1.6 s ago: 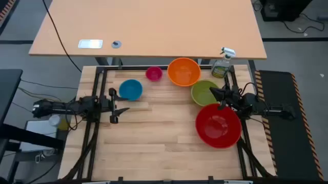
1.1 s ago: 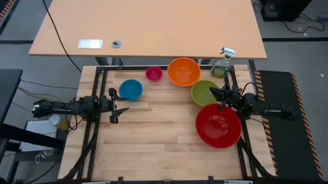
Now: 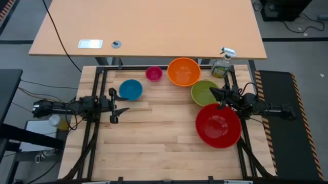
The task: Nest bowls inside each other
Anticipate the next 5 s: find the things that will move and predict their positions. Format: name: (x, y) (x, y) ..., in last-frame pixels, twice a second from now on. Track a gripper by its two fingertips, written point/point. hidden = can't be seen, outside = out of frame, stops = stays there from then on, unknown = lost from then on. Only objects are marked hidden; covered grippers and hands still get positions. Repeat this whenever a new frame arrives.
robot's right gripper: (210, 88)/(210, 87) (210, 88)/(210, 87) (210, 88)/(210, 87) (211, 87)/(211, 87) (219, 78)/(219, 78) (199, 78)/(199, 78) (197, 83)/(198, 82) (200, 78)/(200, 78) (193, 79)/(197, 75) (197, 71)/(203, 69) (195, 76)/(199, 74)

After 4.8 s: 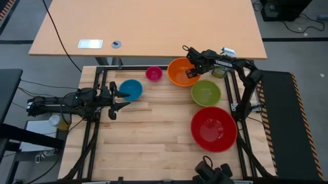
orange bowl: (184, 72) (184, 76) (184, 80) (190, 95) (207, 121) (214, 128) stops
robot's left gripper: (130, 96)/(130, 102) (130, 96)/(130, 102) (132, 97)/(132, 103) (140, 99)/(141, 106) stops
robot's right gripper: (195, 75)/(200, 73) (195, 75)/(197, 75) (195, 68)/(195, 68) (196, 82)/(196, 82) (211, 104)/(211, 104) (213, 110)/(213, 110) (213, 112)/(213, 110) (213, 108)/(215, 100) (212, 96)/(216, 91) (203, 85)/(207, 79) (213, 84)/(218, 79)

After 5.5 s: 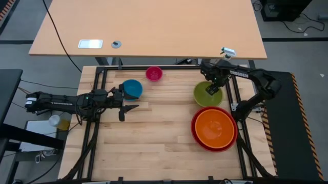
green bowl: (208, 94) (203, 91) (195, 90) (190, 106) (203, 120) (209, 125) (214, 129) (217, 132) stops
robot's left gripper: (139, 99)/(139, 105) (139, 98)/(139, 105) (139, 98)/(139, 105) (139, 98)/(139, 105) (139, 98)/(139, 105) (139, 98)/(139, 105) (139, 98)/(139, 105) (138, 98)/(138, 104) (134, 98)/(136, 104) (132, 95)/(133, 101) (135, 100)/(135, 100)
robot's right gripper: (217, 90)/(222, 85) (217, 91)/(218, 91) (204, 82)/(205, 82) (195, 98)/(195, 98) (213, 109)/(213, 109) (225, 119)/(225, 119) (226, 124)/(229, 121) (210, 107)/(213, 104) (183, 91)/(186, 88) (180, 92)/(183, 89) (177, 97)/(180, 94)

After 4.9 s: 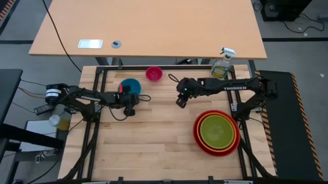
blue bowl: (130, 89) (146, 102) (157, 103) (179, 109) (193, 119) (207, 129) (206, 128) (203, 125) (203, 123) stops
robot's left gripper: (134, 99)/(134, 99) (145, 113)/(145, 113) (156, 116)/(156, 116) (177, 121)/(177, 121) (195, 128)/(195, 128) (200, 137)/(200, 137) (197, 138)/(197, 138) (196, 130)/(196, 130) (195, 129)/(195, 129) (195, 127)/(195, 127) (196, 126)/(196, 127)
robot's right gripper: (178, 96)/(180, 92) (171, 101)/(173, 97) (177, 99)/(179, 95) (206, 97)/(209, 94) (212, 99)/(215, 97) (212, 96)/(216, 94) (210, 102)/(213, 99) (209, 110)/(213, 105) (205, 105)/(209, 100) (208, 115)/(212, 109) (211, 112)/(212, 111)

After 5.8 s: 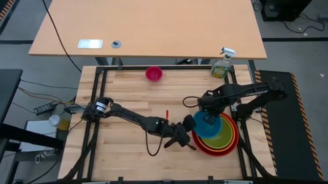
blue bowl: (207, 124) (211, 128) (214, 133) stops
robot's left gripper: (196, 124)/(192, 128) (181, 124)/(178, 127) (168, 120)/(166, 123) (148, 109)/(148, 114) (141, 107)/(142, 113) (140, 110)/(141, 115) (140, 110)/(141, 115) (138, 113)/(137, 119) (134, 98)/(136, 103) stops
robot's right gripper: (212, 113)/(213, 113) (215, 117)/(216, 117) (218, 123)/(219, 123) (219, 122)/(220, 120) (217, 117)/(220, 113) (220, 118)/(222, 114) (211, 116)/(214, 112) (175, 101)/(177, 97) (158, 90)/(159, 86) (151, 82)/(154, 77) (157, 85)/(160, 79)

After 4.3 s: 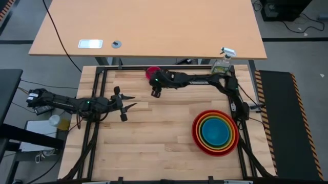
small pink bowl: (154, 74) (156, 74) (158, 75) (159, 74) (169, 84) (192, 114) (203, 124) (213, 132) stops
robot's right gripper: (153, 86)/(155, 80) (153, 82)/(156, 76) (159, 85)/(160, 80) (161, 83)/(161, 82) (166, 93)/(166, 93) (188, 124)/(188, 123) (206, 139)/(207, 139) (208, 140)/(209, 139) (209, 144)/(212, 140) (211, 137)/(215, 134) (211, 140)/(215, 136)

